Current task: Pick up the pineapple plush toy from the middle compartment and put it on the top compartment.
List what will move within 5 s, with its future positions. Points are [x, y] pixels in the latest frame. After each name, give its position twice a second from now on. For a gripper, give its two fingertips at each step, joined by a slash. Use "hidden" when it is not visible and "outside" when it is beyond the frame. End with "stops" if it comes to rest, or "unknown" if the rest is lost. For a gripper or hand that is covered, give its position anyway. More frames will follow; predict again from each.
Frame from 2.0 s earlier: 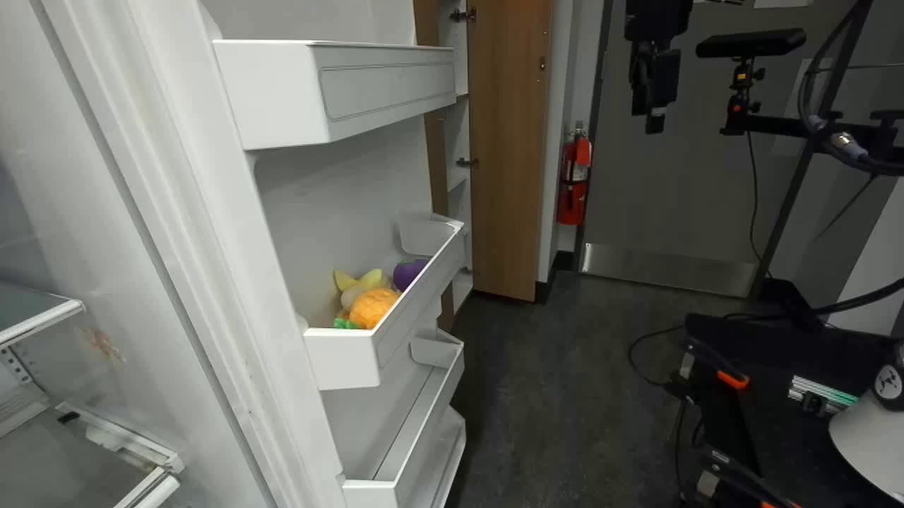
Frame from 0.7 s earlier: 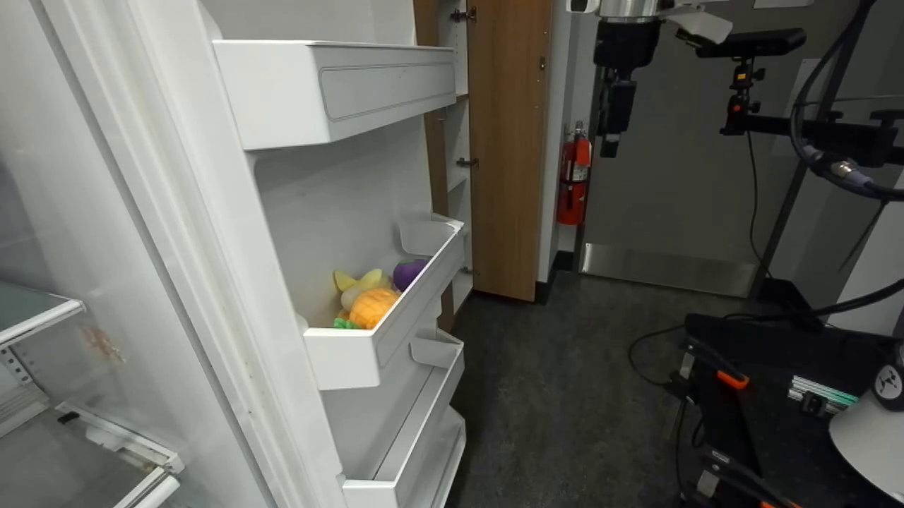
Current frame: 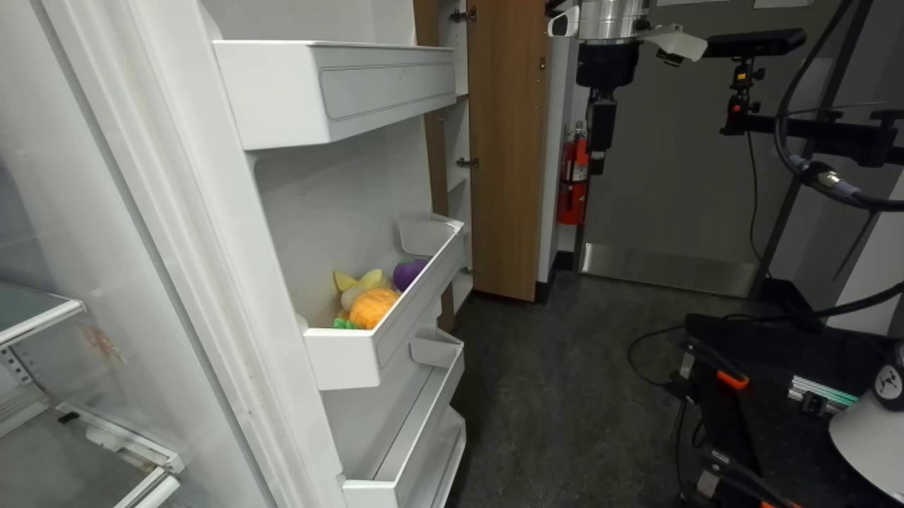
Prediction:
gripper: [592, 151]/[594, 171] [562, 155]/[558, 176] [511, 189]/[507, 215] [505, 204]/[503, 233] [505, 204]/[503, 233] [462, 216]/[452, 250] [429, 243]/[417, 283] [415, 243]/[399, 281] [415, 243]/[400, 281] [416, 244]/[404, 284] [393, 254]/[377, 296]

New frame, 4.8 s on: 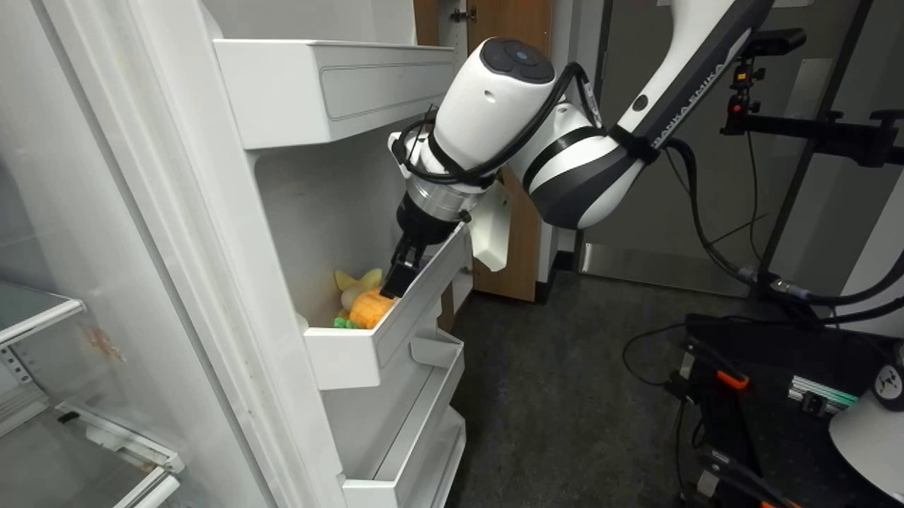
pineapple plush toy: [369, 312] [368, 312] [366, 313] [370, 308] [372, 299] [372, 290] [373, 288] [370, 286] [380, 286] [380, 240] [361, 161]
gripper: [403, 249]/[389, 291] [394, 267]/[377, 310] [391, 275]/[372, 316] [387, 285]/[377, 306] [389, 285]/[387, 287] [378, 258]/[377, 260] [378, 261]/[377, 263] [386, 278]/[386, 281] [384, 249]/[385, 252] [392, 192]/[392, 195] [391, 140]/[393, 142]

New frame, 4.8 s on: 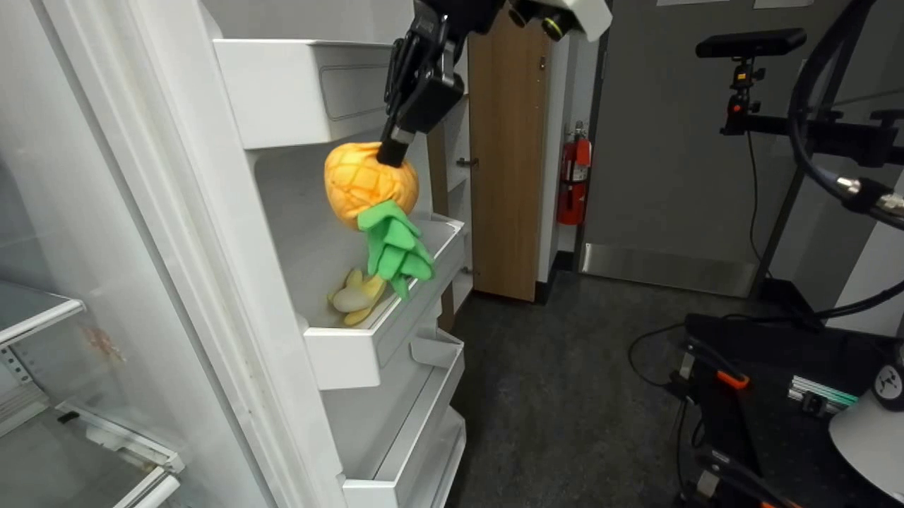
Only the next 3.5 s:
pineapple plush toy: [377, 206] [337, 93] [314, 25] hidden [327, 20] [345, 38] stops
gripper: [389, 156]/[389, 158] [362, 79]/[363, 81] outside outside outside outside outside outside

